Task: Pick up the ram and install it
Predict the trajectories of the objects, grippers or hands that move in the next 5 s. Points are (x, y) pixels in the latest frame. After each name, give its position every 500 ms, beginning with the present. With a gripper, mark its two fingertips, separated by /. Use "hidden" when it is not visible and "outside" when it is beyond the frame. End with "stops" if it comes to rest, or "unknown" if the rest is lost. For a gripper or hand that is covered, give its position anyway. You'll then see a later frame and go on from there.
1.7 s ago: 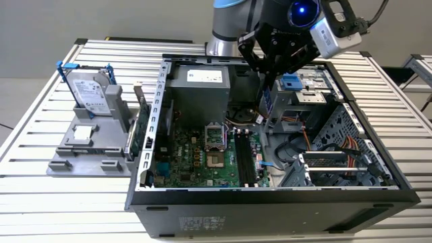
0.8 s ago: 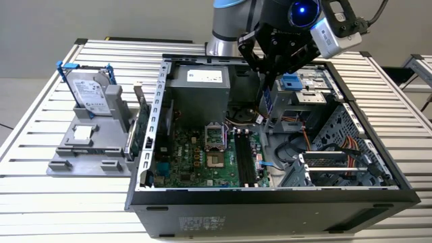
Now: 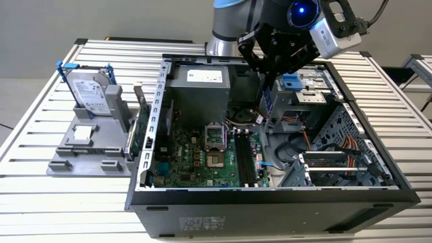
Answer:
blue RAM stick: (265, 89) (265, 90) (264, 91) (264, 92) (264, 93) (263, 95) (263, 96) (263, 97) stops
gripper: (266, 88)/(266, 88) (266, 88)/(266, 88) (266, 89)/(266, 89) (265, 91)/(265, 91) (265, 91)/(265, 91) (265, 92)/(265, 92) (264, 93)/(264, 93) (264, 94)/(264, 94) (264, 95)/(264, 95) stops

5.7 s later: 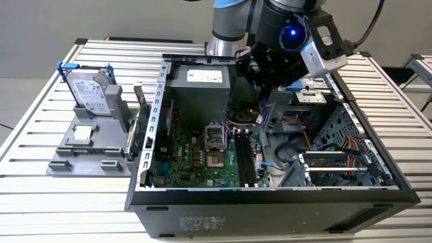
blue RAM stick: (262, 101) (261, 103) (261, 103) (261, 104) (260, 105) (260, 106) (260, 108) (260, 109) stops
gripper: (262, 99)/(262, 99) (262, 100)/(262, 100) (262, 101)/(262, 101) (261, 102)/(261, 102) (261, 103)/(261, 103) (261, 104)/(261, 104) (260, 105)/(260, 105) (260, 106)/(260, 106) stops

